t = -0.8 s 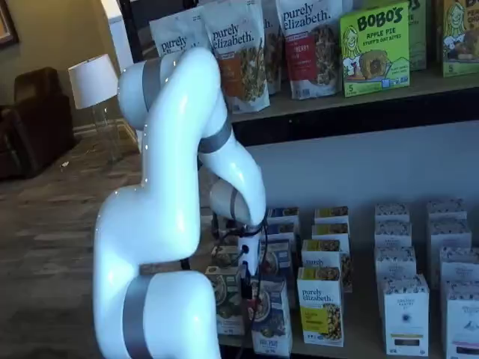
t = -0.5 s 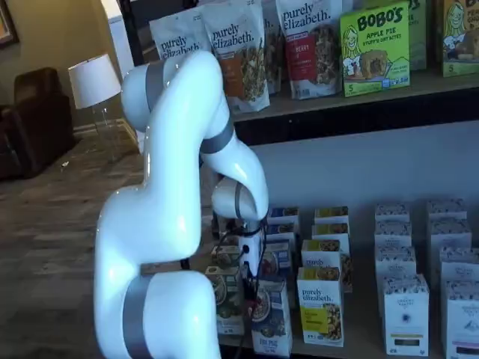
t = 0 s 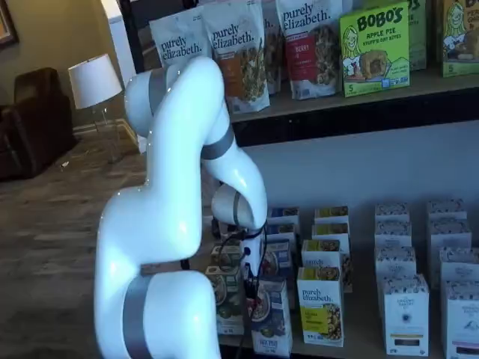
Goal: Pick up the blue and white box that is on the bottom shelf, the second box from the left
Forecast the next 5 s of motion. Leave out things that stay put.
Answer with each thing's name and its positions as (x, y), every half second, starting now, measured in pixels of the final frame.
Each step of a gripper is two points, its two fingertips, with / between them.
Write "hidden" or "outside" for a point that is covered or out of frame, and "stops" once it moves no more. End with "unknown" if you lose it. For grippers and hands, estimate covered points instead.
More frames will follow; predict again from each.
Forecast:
gripper: (251, 295)/(257, 271) (252, 294)/(258, 270) (255, 292)/(261, 269) (259, 294)/(264, 271) (261, 298)/(266, 276) (261, 303)/(266, 281) (261, 307)/(267, 285) (262, 306)/(267, 288) (262, 307)/(266, 289) stops

